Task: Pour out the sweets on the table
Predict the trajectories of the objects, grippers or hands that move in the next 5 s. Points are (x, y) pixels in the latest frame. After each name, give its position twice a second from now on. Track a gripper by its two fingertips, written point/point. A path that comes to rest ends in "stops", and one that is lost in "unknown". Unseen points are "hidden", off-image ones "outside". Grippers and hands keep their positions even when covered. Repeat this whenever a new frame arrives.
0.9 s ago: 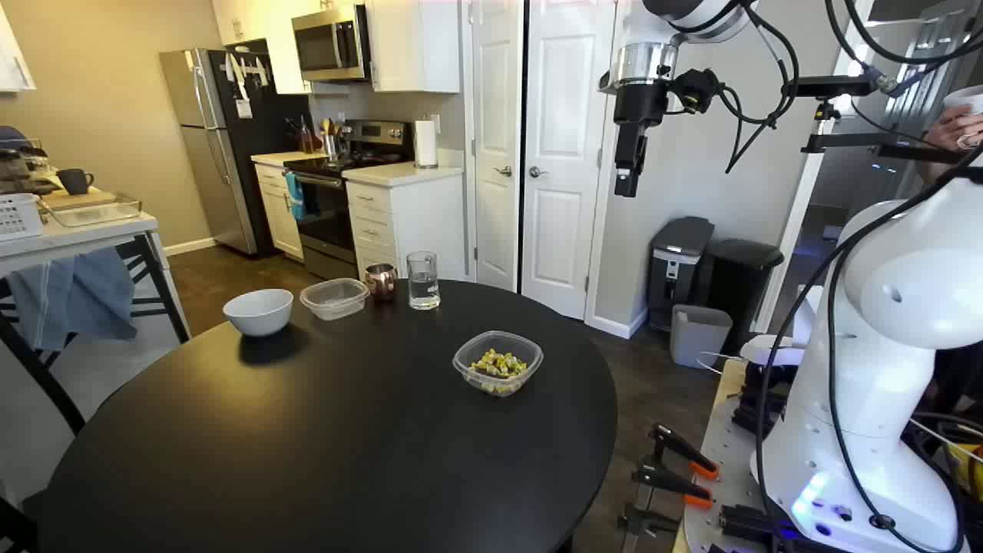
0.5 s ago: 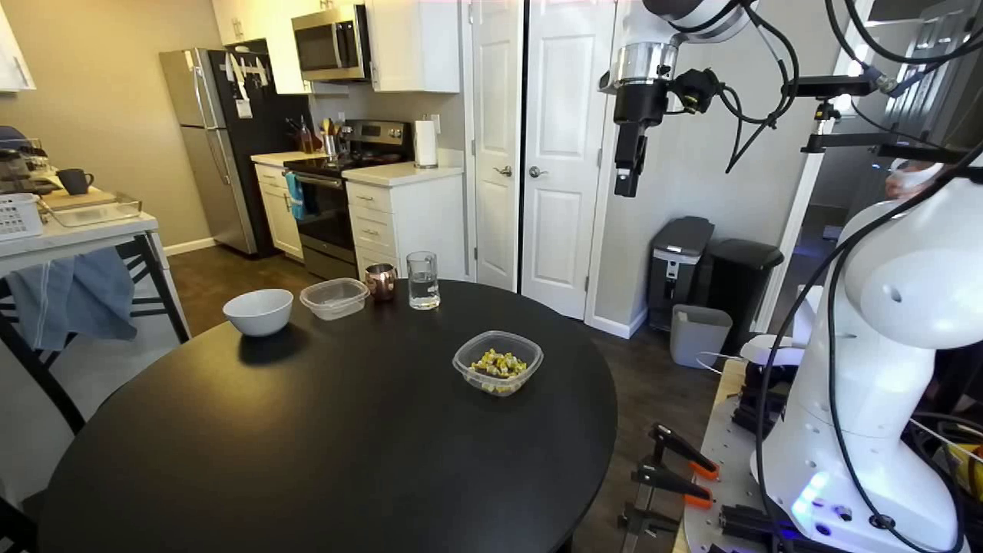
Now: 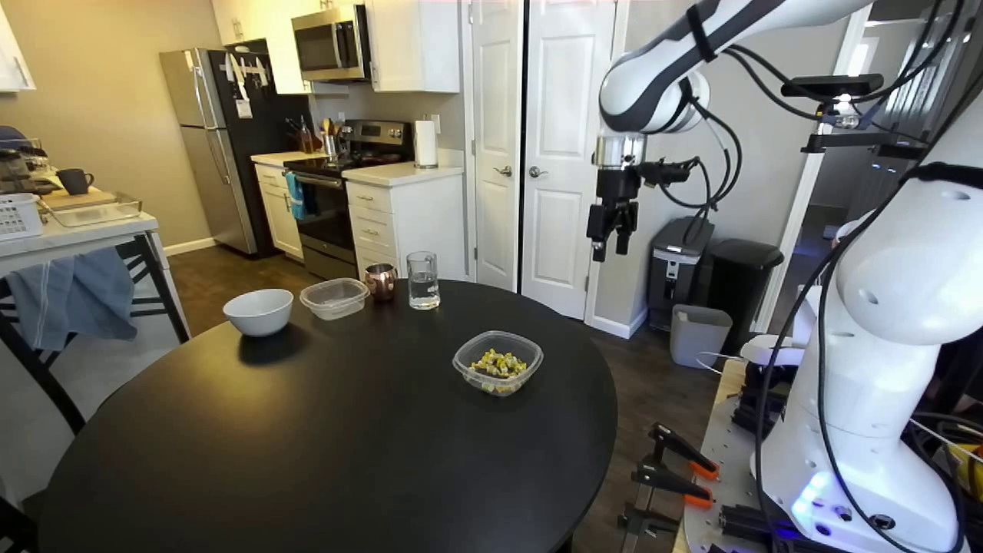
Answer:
clear plastic container: (498, 363) (498, 363) (498, 363) (498, 363) (498, 363) (498, 363) (500, 360) (506, 348) (512, 330) (518, 317) (506, 307)
yellow wrapped sweets: (498, 369) (498, 369) (498, 369) (498, 369) (498, 369) (498, 369) (500, 366) (505, 356) (512, 335) (520, 327) (508, 316)
gripper: (622, 254)/(600, 261) (625, 288)/(598, 304) (615, 298)/(584, 314) (594, 312)/(561, 325) (567, 311)/(534, 323) (547, 323)/(513, 333) (550, 343)/(523, 353) (547, 345)/(536, 349) (544, 323)/(543, 324) (544, 297)/(543, 299) (524, 277)/(523, 279)

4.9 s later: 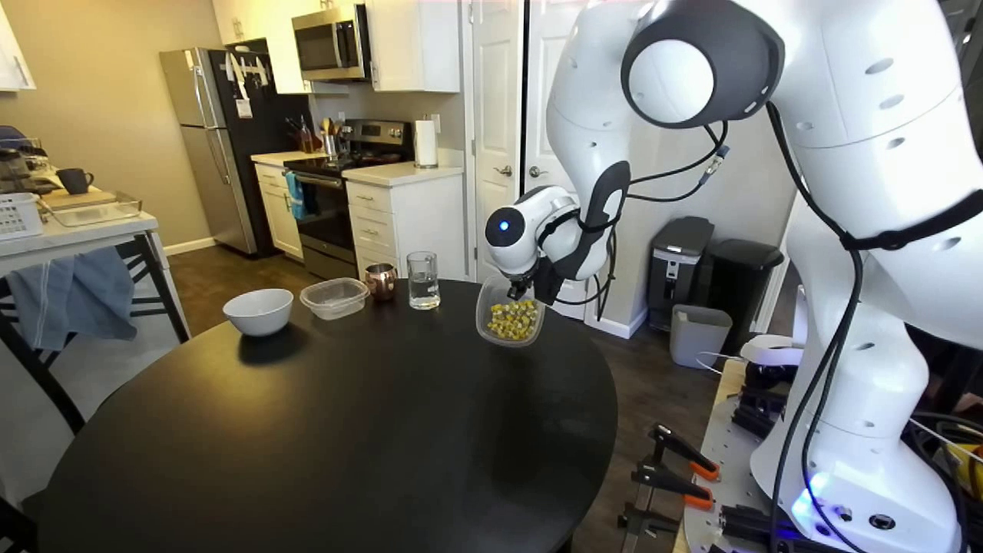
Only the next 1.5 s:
clear plastic container: (510, 310) (482, 286) (451, 289) (463, 282)
yellow wrapped sweets: (511, 320) (482, 294) (454, 313) (451, 355)
gripper: (528, 282)/(527, 284) (495, 248)/(495, 250) (458, 254)/(458, 256) (471, 245)/(471, 247)

